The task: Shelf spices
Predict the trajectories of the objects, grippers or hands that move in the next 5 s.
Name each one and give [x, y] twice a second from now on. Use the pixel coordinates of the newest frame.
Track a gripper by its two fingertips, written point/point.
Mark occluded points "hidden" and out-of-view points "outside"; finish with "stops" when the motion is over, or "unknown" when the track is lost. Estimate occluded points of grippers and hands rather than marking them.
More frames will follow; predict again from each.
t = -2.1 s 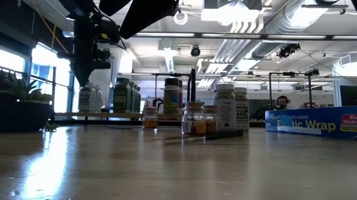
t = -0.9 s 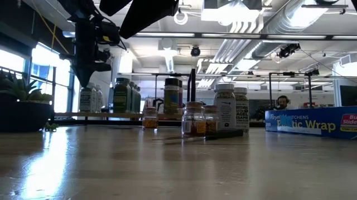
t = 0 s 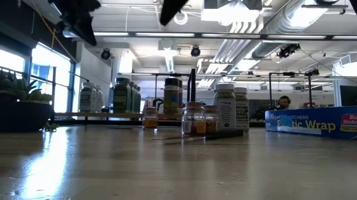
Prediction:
white-lidded bagel seasoning jar: [225, 109] [225, 109] [225, 109] [206, 85] [187, 60] [170, 44] [160, 38] [150, 29] [143, 17] [141, 7] hidden
small cork-topped glass jar: [210, 121] [210, 121] [210, 121] [202, 121] [194, 121] [189, 121] stops
robot's left gripper: [96, 46]/[96, 46] [118, 14]/[118, 14] [108, 3]/[108, 3] [108, 3]/[108, 3] [108, 6]/[108, 6] [122, 21]/[120, 15] [144, 30]/[143, 23] [152, 39]/[154, 39] [154, 38]/[156, 38] [154, 12]/[154, 5] outside
robot's right gripper: [161, 23]/[161, 25] [210, 72]/[202, 71] [233, 98]/[226, 98] [232, 107]/[227, 105] [200, 54]/[201, 57] [169, 40]/[180, 48] [156, 27]/[168, 39] [146, 21]/[159, 34] [142, 15]/[156, 31] outside outside

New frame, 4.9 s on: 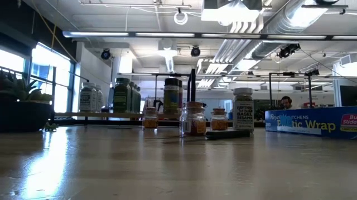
white-lidded bagel seasoning jar: hidden hidden hidden hidden [115, 43] [97, 72] [98, 101] [103, 102] [108, 103] [112, 103] [112, 103]
robot's left gripper: outside outside outside outside outside outside outside outside outside [100, 49]/[99, 23] [101, 52]/[104, 32]
robot's right gripper: outside outside outside outside [106, 21]/[115, 28] [89, 46]/[100, 53] [89, 46]/[105, 56] [88, 45]/[105, 56] outside/[146, 6] outside outside

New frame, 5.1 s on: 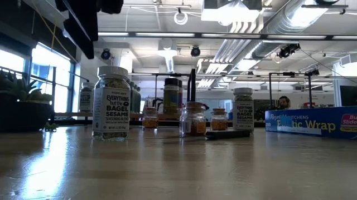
white-lidded bagel seasoning jar: [112, 103] [112, 103] [112, 103] [112, 103] [112, 103] [112, 103] [112, 103] [100, 85] [89, 67] [87, 71] [91, 88]
robot's left gripper: [93, 59]/[96, 42] [96, 67]/[101, 52] [95, 71]/[100, 57] [105, 75]/[110, 59] [113, 94]/[122, 82] [116, 105]/[129, 98] [113, 104]/[120, 99] [66, 71]/[63, 67] [82, 52]/[80, 48] [88, 79]/[90, 79] [94, 87]/[96, 86]
robot's right gripper: outside outside outside outside outside outside outside outside outside outside outside/[181, 4]

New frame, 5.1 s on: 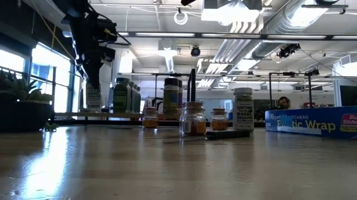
white-lidded bagel seasoning jar: [92, 92] [90, 94] [90, 94] [90, 94] [90, 94] [90, 95] [88, 95] [86, 95] [84, 95] stops
robot's left gripper: [94, 89]/[96, 88] [92, 94]/[96, 93] [93, 85]/[98, 84] [105, 62]/[108, 54] [104, 71]/[104, 71] [98, 87]/[98, 87] [90, 86]/[90, 86] [82, 86]/[82, 86] [78, 86]/[78, 86] [96, 82]/[96, 82] [93, 85]/[93, 85]

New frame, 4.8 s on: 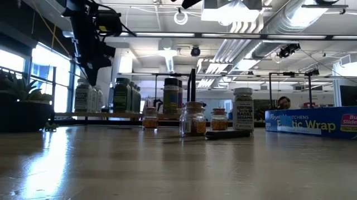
robot's left gripper: [94, 85]/[94, 85] [89, 84]/[89, 84] [93, 76]/[93, 76] [75, 77]/[75, 77] [76, 84]/[76, 84] [76, 83]/[76, 83] [87, 53]/[87, 53] [117, 6]/[117, 6] [105, 14]/[105, 14] stops
robot's right gripper: [170, 2]/[181, 8] [170, 2]/[182, 8] [171, 2]/[182, 8] [170, 2]/[182, 9] [171, 3]/[182, 9] [170, 2]/[182, 9] [208, 21]/[213, 21] [235, 50]/[234, 47] [232, 68]/[231, 69] [242, 90]/[236, 89] [244, 97]/[240, 99]

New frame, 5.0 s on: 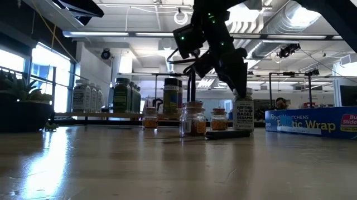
white-lidded bagel seasoning jar: [243, 111] [243, 111] [243, 111] [243, 111] [243, 111] [232, 89] [218, 63] [197, 44] [180, 37] [162, 31] hidden
robot's left gripper: [104, 15]/[104, 15] [96, 26]/[96, 26] [99, 26]/[99, 26] [104, 19]/[104, 19] [104, 25]/[103, 23] [107, 14]/[100, 8] outside [117, 1]/outside [146, 26]/[142, 14] [161, 43]/[160, 33] [160, 5]/outside
robot's right gripper: [244, 97]/[240, 99] [236, 84]/[235, 87] [241, 82]/[241, 85] [240, 75]/[241, 79] [241, 87]/[239, 90] [245, 107]/[241, 106] [239, 83]/[237, 84] [184, 23]/[185, 31] [168, 27]/[169, 36] [163, 17]/[164, 27] outside/[172, 12]

